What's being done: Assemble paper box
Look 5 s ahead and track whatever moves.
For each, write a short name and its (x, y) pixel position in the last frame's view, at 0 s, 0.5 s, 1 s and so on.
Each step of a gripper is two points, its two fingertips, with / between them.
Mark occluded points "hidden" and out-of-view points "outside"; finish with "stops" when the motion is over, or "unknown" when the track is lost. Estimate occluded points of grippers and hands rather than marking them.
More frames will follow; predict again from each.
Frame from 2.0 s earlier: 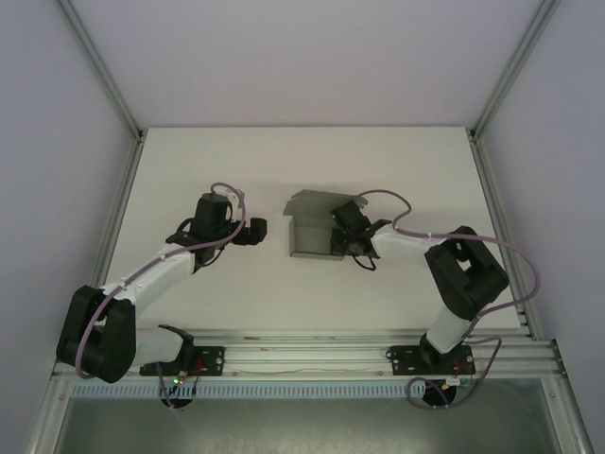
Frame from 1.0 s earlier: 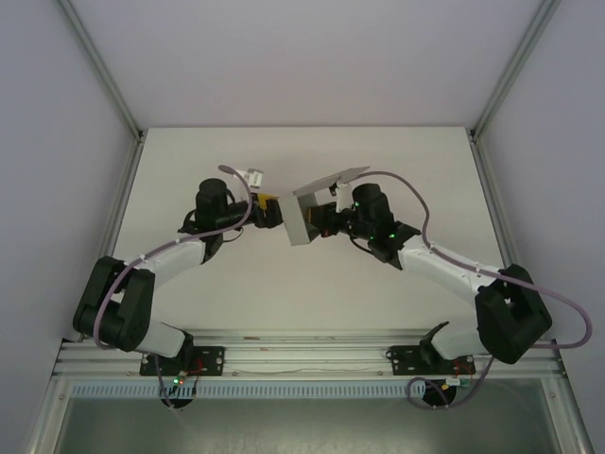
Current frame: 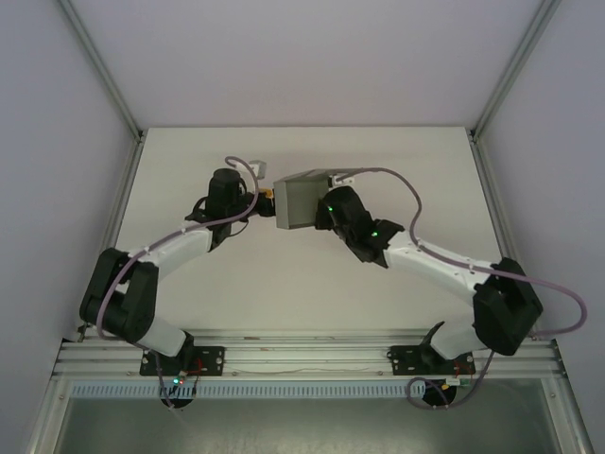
grey paper box: (308, 199) (315, 222) (321, 226) (324, 219) (327, 219) (327, 219) (327, 219) (327, 214) (327, 208) stops
left gripper: (277, 205)/(274, 193) (248, 203)/(222, 201) (246, 209)/(220, 206) (247, 210)/(221, 205) (251, 209)/(223, 203) (282, 199)/(257, 188) (302, 204)/(292, 190) (306, 203)/(300, 187) (307, 198)/(301, 183) (307, 194)/(302, 178) (309, 199)/(304, 184)
right gripper: (319, 219)/(326, 207) (328, 244)/(337, 236) (328, 251)/(337, 243) (330, 243)/(343, 238) (331, 234)/(346, 229) (345, 226)/(358, 213) (351, 216)/(359, 202) (350, 208)/(357, 195) (347, 202)/(354, 188) (345, 195)/(351, 182) (344, 202)/(349, 189)

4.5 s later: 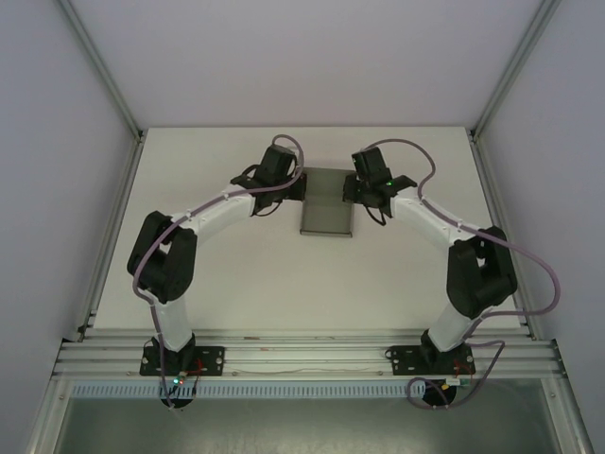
grey paper box: (327, 201) (327, 204) (327, 208) (327, 211) (324, 217) (320, 220) (324, 219) (322, 224) (320, 222) (320, 220) (324, 212)
left gripper: (307, 194)/(302, 178) (309, 199)/(304, 184) (311, 203)/(305, 191) (311, 202)/(301, 192) (304, 184)/(279, 186) (305, 201)/(285, 217) (304, 205)/(289, 217) (303, 209)/(291, 217) (296, 211)/(286, 216) (298, 205)/(285, 216) (312, 205)/(289, 185)
right gripper: (345, 195)/(351, 182) (344, 202)/(349, 189) (343, 209)/(348, 196) (342, 216)/(347, 204) (339, 225)/(345, 212) (335, 237)/(341, 224) (341, 239)/(349, 227) (348, 233)/(362, 234) (334, 215)/(352, 223) (330, 207)/(348, 223) (337, 199)/(355, 222)

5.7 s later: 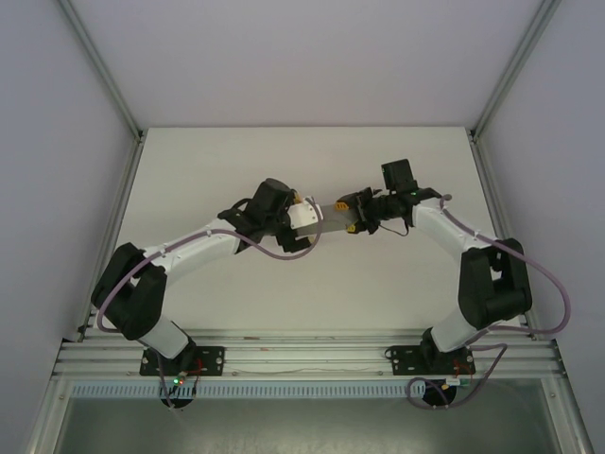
grey paper box: (326, 219) (326, 214) (323, 220) (318, 230) (310, 244) stops
left gripper: (312, 243)/(301, 201) (312, 234)/(303, 199) (305, 238)/(301, 207) (298, 247)/(298, 217) (291, 261)/(296, 227) (294, 259)/(299, 225) (295, 259)/(300, 224) (296, 258)/(301, 224) (298, 257)/(301, 223) stops
right gripper: (337, 205)/(350, 229) (338, 200)/(348, 225) (354, 190)/(369, 210) (365, 190)/(387, 199) (349, 229)/(371, 212) (338, 232)/(355, 216) (339, 227)/(352, 215) (339, 231)/(348, 218) (339, 236)/(344, 222) (338, 236)/(341, 222) (337, 238)/(339, 222)

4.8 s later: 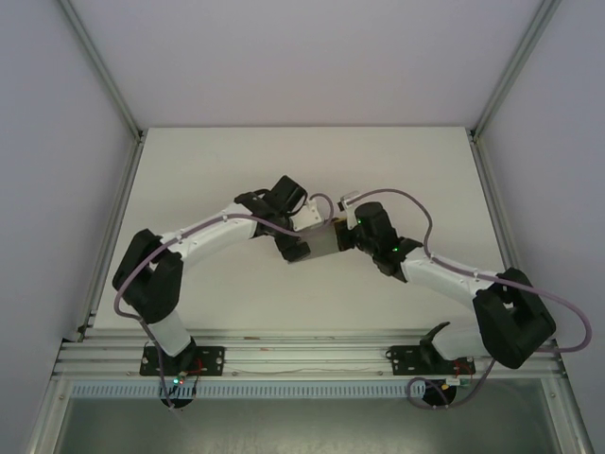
grey paper box: (314, 240) (312, 241) (310, 241) (309, 241) (309, 240) (309, 240) (311, 241) (314, 246) (315, 252) (313, 256) (309, 257)
left gripper: (304, 255)/(302, 222) (289, 248)/(289, 224) (284, 241)/(283, 224) (285, 234)/(282, 221) (285, 227)/(280, 219) (288, 228)/(283, 220) (291, 233)/(287, 222) (294, 240)/(291, 226) (292, 250)/(289, 234) (290, 249)/(285, 238) (289, 236)/(280, 236)
right gripper: (337, 236)/(339, 221) (335, 241)/(338, 224) (332, 243)/(337, 226) (331, 244)/(335, 227) (329, 246)/(334, 228) (329, 246)/(334, 229) (330, 246)/(336, 230) (325, 236)/(337, 234) (329, 232)/(341, 236) (329, 240)/(340, 241) (326, 244)/(338, 245)

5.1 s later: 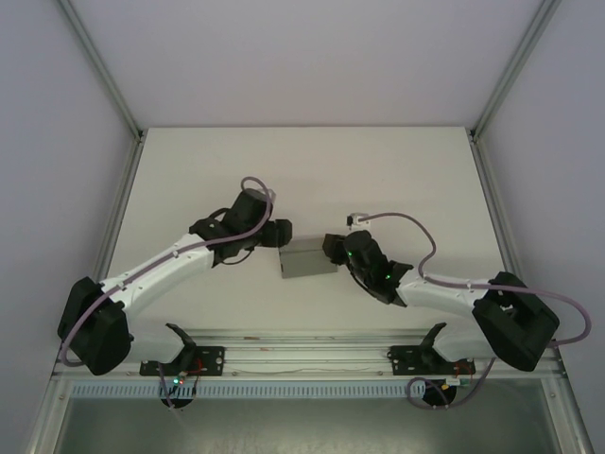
grey paper box: (308, 257) (310, 260) (311, 261) (311, 263) (313, 265) (313, 265) (313, 263) (313, 250) (318, 230) (313, 247) (314, 248)
left gripper: (289, 235)/(280, 236) (284, 253)/(277, 244) (287, 263)/(276, 249) (290, 264)/(273, 250) (293, 239)/(245, 229) (266, 214)/(225, 205) (249, 215)/(215, 205) (242, 216)/(209, 206) (240, 221)/(206, 209) (240, 222)/(206, 211) (230, 215)/(187, 213)
right gripper: (325, 245)/(337, 245) (328, 247)/(340, 242) (332, 250)/(345, 239) (332, 252)/(345, 241) (325, 247)/(345, 241) (321, 256)/(336, 237) (325, 273)/(323, 242) (324, 263)/(323, 233) (322, 255)/(322, 218) (327, 275)/(328, 233) (343, 261)/(359, 232)

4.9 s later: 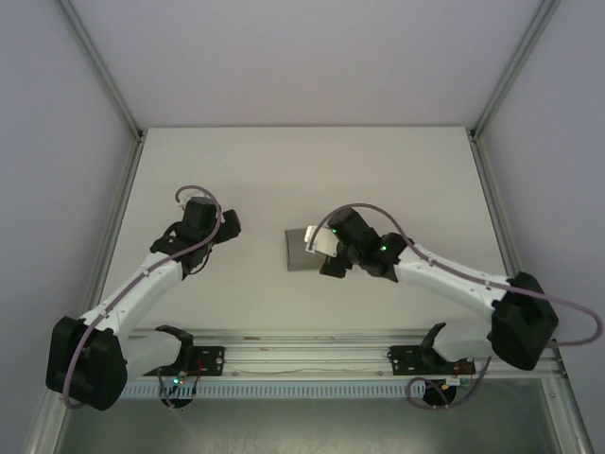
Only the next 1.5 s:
left gripper: (237, 219)/(199, 209) (207, 207)/(154, 224) (208, 209)/(157, 221) (212, 209)/(161, 219)
right gripper: (329, 273)/(340, 235) (389, 223)/(419, 224) (402, 220)/(433, 225) (406, 217)/(438, 224)

